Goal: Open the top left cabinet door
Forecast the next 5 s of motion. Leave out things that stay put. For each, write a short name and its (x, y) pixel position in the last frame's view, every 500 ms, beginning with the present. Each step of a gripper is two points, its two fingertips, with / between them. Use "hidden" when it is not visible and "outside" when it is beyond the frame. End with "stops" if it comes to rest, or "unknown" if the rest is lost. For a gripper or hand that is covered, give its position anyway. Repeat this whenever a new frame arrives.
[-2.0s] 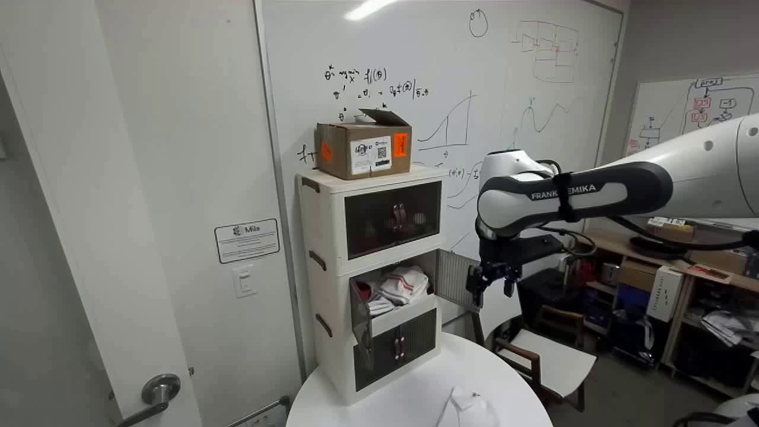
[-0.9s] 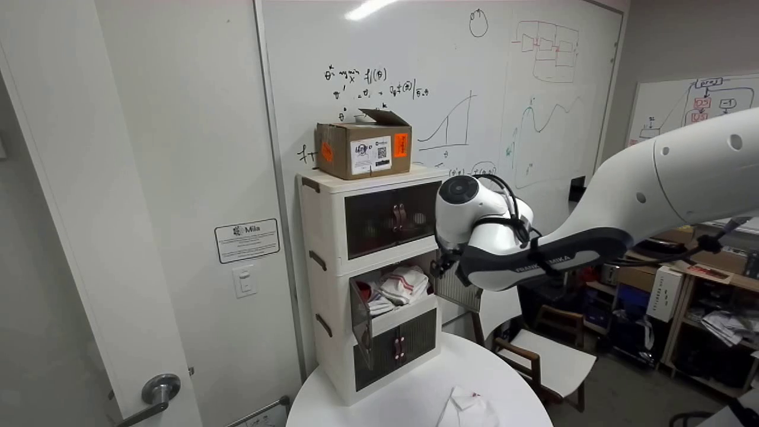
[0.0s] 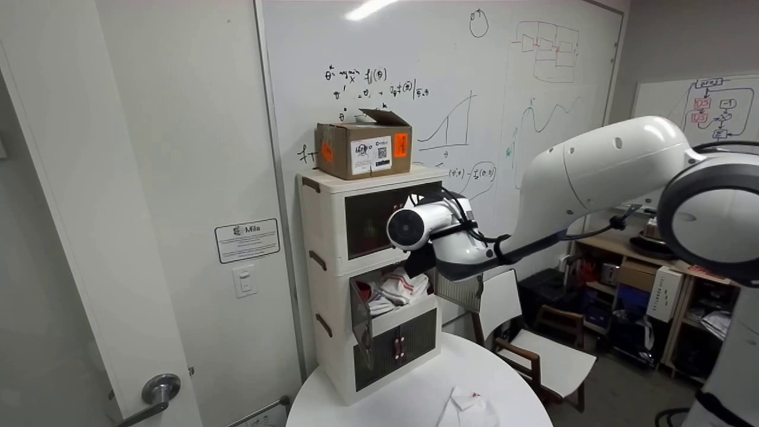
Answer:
gripper: (426, 226)/(401, 239) (413, 221)/(388, 232) (410, 209)/(385, 220) (414, 204)/(391, 214) (415, 206)/(392, 216) (409, 210)/(396, 216) (398, 217)/(398, 217) (402, 219)/(402, 220) (406, 223)/(405, 223) stops

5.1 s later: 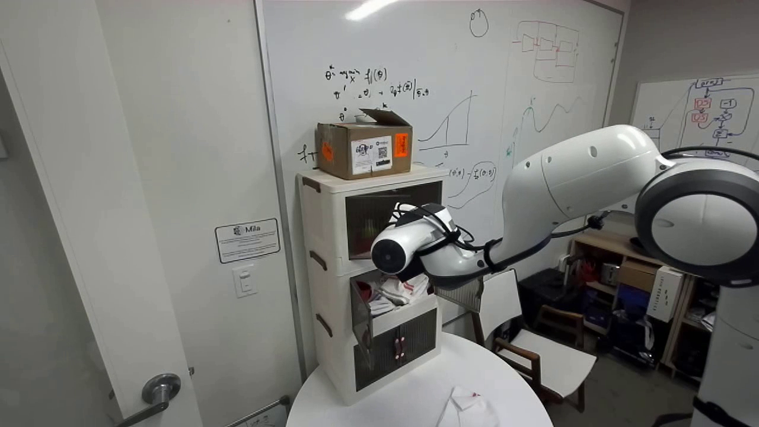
gripper: (409, 226)/(408, 226) (409, 226)/(408, 227) (410, 226)/(409, 227) (416, 220)/(407, 224) (429, 214)/(405, 223) (430, 213)/(403, 223) (429, 213)/(402, 224) (425, 214)/(397, 225) (421, 215)/(393, 228) (415, 218)/(386, 233) (413, 222)/(385, 238)

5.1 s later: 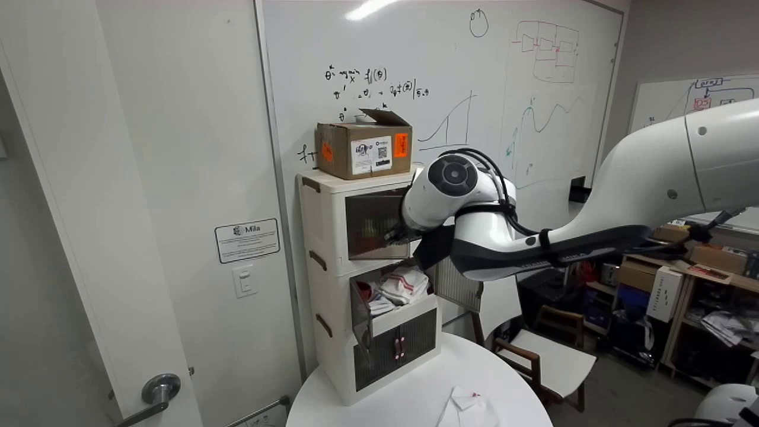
dark translucent cabinet door: (378, 230) (378, 230) (378, 230) (378, 230) (378, 230) (377, 231) (376, 231) (374, 231) (370, 233) (365, 234) (362, 234)
gripper: (414, 224)/(386, 240) (418, 232)/(392, 248) (432, 214)/(411, 232) (439, 198)/(422, 214) (425, 210)/(412, 224) (416, 210)/(405, 223) (407, 210)/(396, 223) (396, 218)/(384, 230) (386, 222)/(371, 234) (379, 226)/(361, 238) (373, 229)/(354, 241)

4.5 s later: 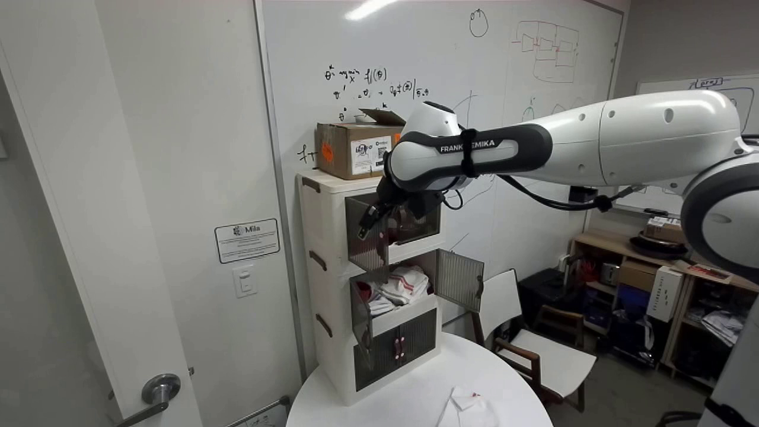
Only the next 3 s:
gripper: (380, 225)/(362, 237) (373, 230)/(354, 242) (382, 203)/(360, 211) (421, 168)/(399, 174) (467, 182)/(446, 190) (469, 224)/(449, 233) (469, 235)/(449, 244)

